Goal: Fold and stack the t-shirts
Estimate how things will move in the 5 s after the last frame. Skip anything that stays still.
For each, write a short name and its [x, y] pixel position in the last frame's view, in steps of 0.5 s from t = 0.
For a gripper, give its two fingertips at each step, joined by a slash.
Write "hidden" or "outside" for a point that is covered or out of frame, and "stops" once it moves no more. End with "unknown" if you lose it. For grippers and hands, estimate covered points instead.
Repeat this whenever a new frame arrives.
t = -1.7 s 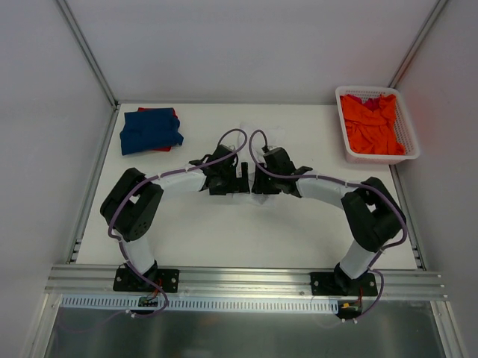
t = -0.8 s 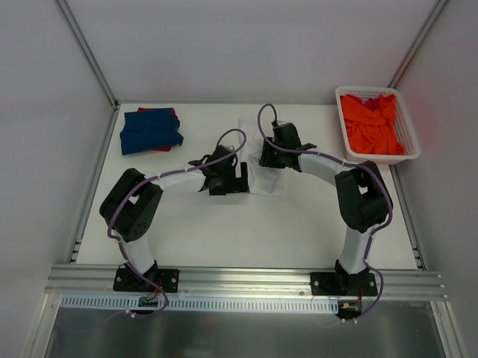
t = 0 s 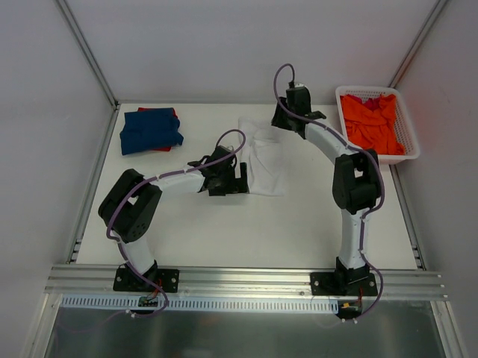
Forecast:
white t-shirt: [264, 157] [264, 157] [264, 157] [264, 157] [263, 157] [263, 157] [263, 157] [261, 162] [260, 176] [260, 181] [260, 176]
robot's left gripper: [225, 194]/[248, 192] [225, 195]/[248, 193] [231, 194]/[253, 191] [234, 188]/[254, 186] [238, 184]/[257, 181] [239, 185]/[251, 183] [245, 185]/[251, 184] [247, 189]/[247, 189] [245, 212]/[245, 211] [242, 204]/[242, 204] [244, 191]/[244, 191]
robot's right gripper: [273, 122]/[281, 124] [293, 146]/[302, 148] [291, 176]/[304, 178] [282, 193]/[296, 197] [277, 187]/[289, 190] [277, 185]/[284, 187] [277, 186]/[281, 187] [276, 188]/[276, 188] [276, 208]/[277, 208] [280, 207]/[281, 207] [279, 191]/[279, 191]

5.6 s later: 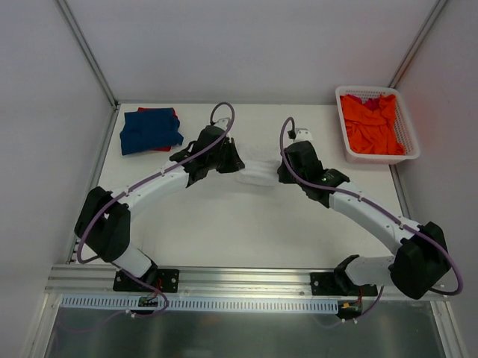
white t-shirt: [259, 168] [260, 162] [261, 156] [262, 151] [263, 151] [265, 148] [261, 152] [252, 162] stops
robot's left gripper: [242, 165]/[243, 165] [248, 145]/[248, 145] [247, 134]/[247, 134] [235, 132]/[254, 126] [228, 150]/[248, 144] [232, 158]/[252, 152] [230, 159]/[250, 154] [228, 158]/[249, 152] [222, 157]/[243, 151] [215, 156]/[235, 150] [225, 152]/[241, 146]
robot's right gripper: [280, 170]/[280, 170] [284, 150]/[284, 150] [281, 142]/[281, 142] [284, 142]/[292, 143] [290, 137]/[301, 139] [272, 136]/[283, 137] [261, 157]/[270, 159] [248, 169]/[257, 171] [255, 159]/[265, 159] [270, 147]/[283, 146] [278, 155]/[291, 153]

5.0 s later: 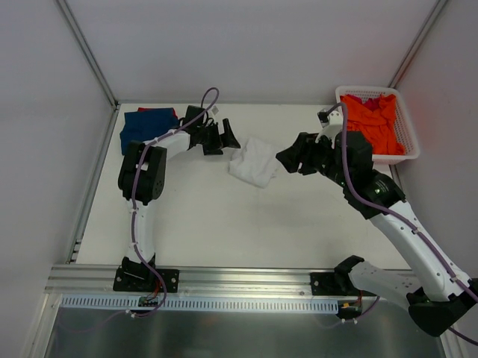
white t-shirt: [254, 162] [257, 164] [260, 165] [259, 166] [256, 165] [256, 165] [256, 165] [256, 165] [264, 170] [264, 169] [247, 151]
robot's left gripper: [224, 153]/[240, 146] [234, 152]/[248, 145] [242, 158]/[255, 153] [239, 159]/[253, 154] [221, 160]/[237, 154] [221, 164]/[236, 157] [223, 161]/[238, 154] [235, 159]/[249, 153] [249, 171]/[250, 171] [249, 171]/[250, 170] [234, 147]/[235, 147]
robot's right gripper: [278, 154]/[291, 153] [278, 156]/[292, 154] [280, 157]/[294, 155] [281, 159]/[295, 157] [280, 161]/[293, 159] [279, 162]/[292, 160] [279, 162]/[292, 160] [281, 161]/[294, 159] [281, 162]/[294, 160] [282, 163]/[295, 161] [283, 168]/[297, 167]

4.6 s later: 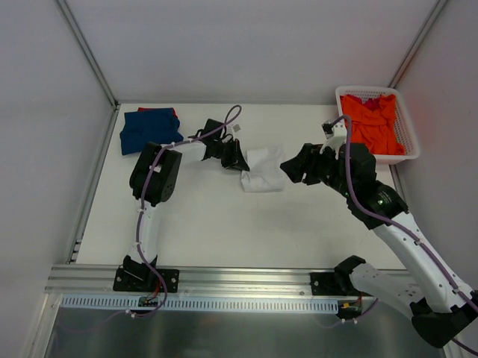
white t-shirt: [264, 169] [245, 149] [221, 128] [198, 119] [183, 111] [169, 105] [160, 106] [158, 113] [156, 120] [147, 123] [142, 123]
robot's left gripper: [248, 169]/[249, 169] [232, 144]/[232, 144] [216, 122]/[216, 122] [187, 112]/[188, 112] [179, 105]/[180, 105] [159, 98]/[160, 97] [153, 99]/[154, 99] [150, 108]/[151, 108] [145, 117]/[146, 117] [129, 125]/[130, 124] [113, 127]/[136, 120]
robot's right gripper: [282, 164]/[295, 163] [283, 169]/[297, 168] [285, 172]/[298, 171] [288, 173]/[301, 172] [286, 175]/[299, 174] [284, 176]/[297, 174] [284, 175]/[297, 174] [283, 176]/[296, 175] [285, 178]/[297, 177] stops

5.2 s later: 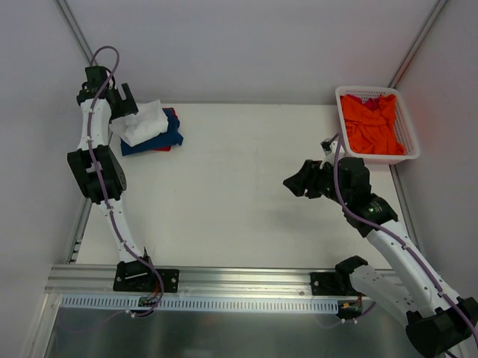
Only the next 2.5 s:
robot's left gripper: [112, 121]/[135, 113] [138, 97]/[160, 90] [149, 121]/[167, 111] [154, 130]/[169, 118] [154, 127]/[170, 114] [179, 101]/[201, 93]

